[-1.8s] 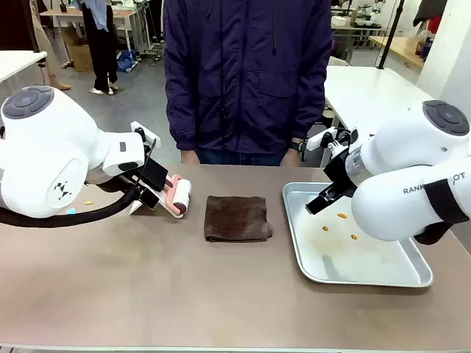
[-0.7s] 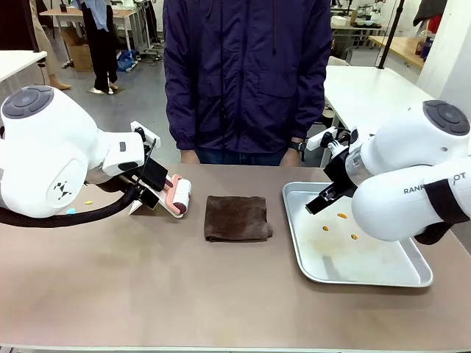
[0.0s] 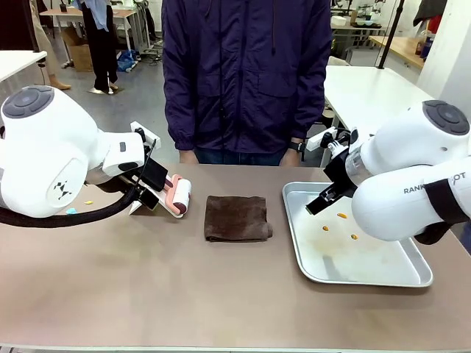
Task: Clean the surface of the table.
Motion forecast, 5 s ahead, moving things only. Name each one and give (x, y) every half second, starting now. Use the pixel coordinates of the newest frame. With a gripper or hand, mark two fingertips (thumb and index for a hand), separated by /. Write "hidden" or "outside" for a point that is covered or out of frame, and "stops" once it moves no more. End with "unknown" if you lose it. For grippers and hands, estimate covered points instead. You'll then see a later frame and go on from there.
robot's left gripper: (153, 209)/(127, 193) (137, 225)/(111, 214) (59, 186)/(34, 197) outside outside outside outside (23, 116)/(21, 146) (82, 121)/(65, 143) (94, 139)/(71, 152) (114, 145)/(90, 157)
robot's right gripper: (333, 194)/(309, 210) (360, 210)/(333, 221) (400, 189)/(379, 181) outside outside outside outside (428, 161)/(407, 140) (343, 165)/(314, 154) (285, 189)/(254, 176) (277, 206)/(246, 196)

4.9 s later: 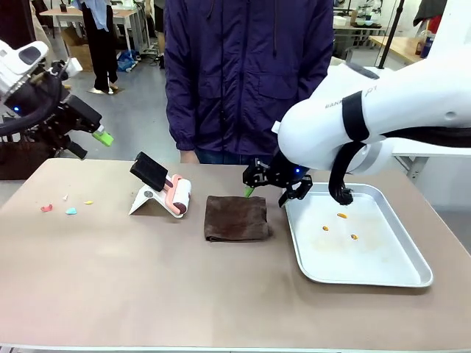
robot's left gripper: (110, 145)/(87, 157) (130, 146)/(106, 159) (130, 148)/(105, 160) (142, 160)/(118, 174) (152, 160)/(129, 174) (157, 161)/(135, 177) (154, 167)/(133, 183) (153, 167)/(132, 184) (153, 167)/(132, 184) (153, 165)/(133, 181) (153, 169)/(138, 181)
robot's right gripper: (279, 205)/(247, 194) (276, 207)/(244, 198) (276, 207)/(244, 198) (272, 216)/(241, 208) (264, 216)/(233, 208) (265, 214)/(234, 205) (266, 215)/(235, 206) (278, 214)/(245, 211) (270, 217)/(239, 214) (270, 218)/(238, 215) (256, 220)/(250, 220)

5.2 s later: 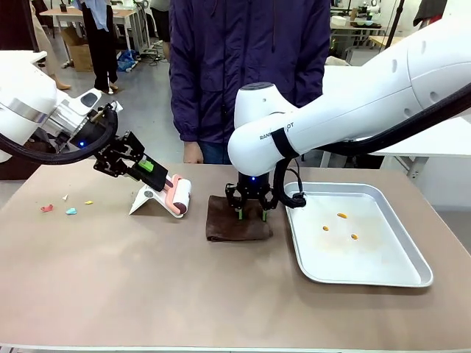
pink lint roller with black handle: (163, 184) (163, 184) (162, 181) (154, 169) (145, 157) (113, 155) (65, 160) (35, 166) (35, 170) (28, 163) (28, 161)
brown cloth: (238, 219) (239, 219) (239, 218) (235, 210) (231, 203) (249, 209) (283, 225) (358, 186) (387, 202) (393, 205) (393, 205)
hand on the left: (202, 163)/(197, 173) (204, 163)/(198, 173) (206, 163)/(201, 173) (211, 163)/(206, 172) (217, 163)/(211, 172) (215, 163)/(209, 173) (208, 164)/(202, 174) stops
robot's left gripper: (149, 175)/(146, 177) (150, 173)/(145, 176) (150, 172)/(146, 176) (151, 161)/(147, 165) (134, 151)/(133, 156) (89, 138)/(91, 145) (29, 158)/(34, 164) outside outside outside outside
robot's right gripper: (256, 219)/(247, 218) (254, 218)/(249, 218) (253, 218)/(250, 218) (251, 215)/(248, 214) (238, 198)/(235, 196) (231, 181)/(230, 178) (288, 205)/(287, 202) (369, 171)/(369, 168) (403, 190)/(403, 186) stops

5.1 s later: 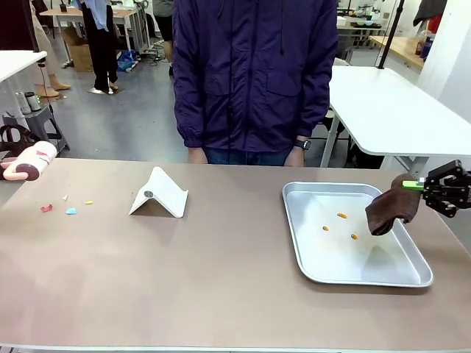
brown cloth: (393, 205) (393, 205) (393, 205) (393, 206) (392, 206) (392, 207) (393, 206) (394, 205) (375, 217) (354, 219) (331, 218)
hand on the left: (207, 167)/(201, 176) (206, 168)/(200, 177) (205, 168)/(199, 178) (205, 169)/(199, 178) (204, 169)/(198, 179) (204, 169)/(198, 179) (204, 169)/(198, 179) (204, 169)/(198, 179) (203, 169)/(197, 179) (201, 170)/(195, 180) (194, 175)/(188, 184)
hand on the right: (284, 168)/(290, 177) (282, 166)/(288, 173) (281, 163)/(289, 170) (287, 156)/(301, 169) (293, 150)/(313, 168) (297, 144)/(322, 168) (296, 145)/(322, 168) (296, 145)/(321, 168) (296, 145)/(320, 168) (290, 145)/(315, 168) (278, 154)/(274, 165)
robot's right gripper: (403, 189)/(403, 186) (403, 189)/(403, 186) (403, 189)/(403, 186) (403, 189)/(403, 186) (403, 189)/(403, 186) (401, 193)/(401, 190) (395, 195)/(393, 193) (397, 192)/(394, 191) (377, 203)/(374, 202) (347, 210)/(345, 209) (321, 211)/(318, 210)

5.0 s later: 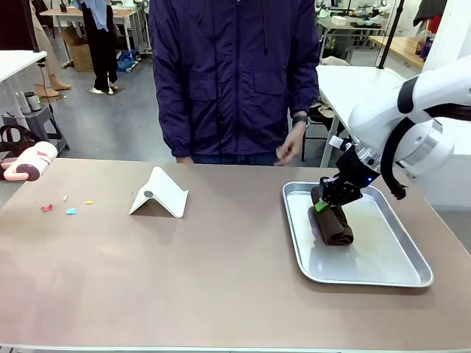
brown cloth: (331, 218) (327, 218) (327, 219) (332, 218) (351, 219) (365, 219) (371, 209) (378, 193) (392, 189) (406, 185) (409, 185)
hand on the left: (194, 175)/(188, 184) outside outside (188, 177)/(183, 186) (201, 174)/(195, 184) (211, 173)/(205, 182) stops
hand on the right: (278, 154)/(274, 165) (286, 168)/(290, 177) (287, 172)/(291, 181) (284, 169)/(288, 178) (292, 170)/(297, 179) stops
robot's right gripper: (321, 211)/(318, 210) (316, 211)/(313, 210) (322, 217)/(320, 217) (329, 217)/(327, 216) (350, 217)/(347, 217) (366, 219)/(364, 218) (368, 191)/(367, 189) (391, 180)/(392, 178) (421, 172)/(423, 169) stops

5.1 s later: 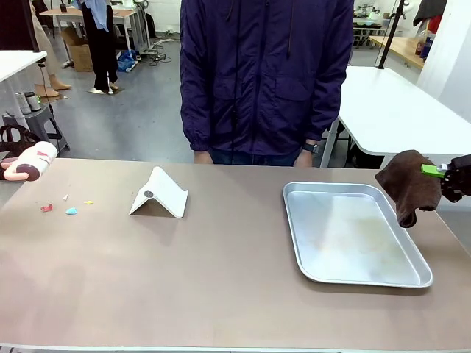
pink lint roller with black handle: (28, 162) (28, 162) (29, 164) (31, 176) (28, 193) (24, 198) (25, 200) (25, 201) (29, 200) (39, 196) (49, 193)
red paper scrap: (47, 208) (47, 208) (47, 208) (47, 208) (47, 208) (47, 208) (47, 208) (48, 208) (49, 207) hidden (83, 193)
robot's left gripper: outside outside outside outside outside outside outside outside outside (7, 193)/(5, 199) (30, 188)/(28, 193)

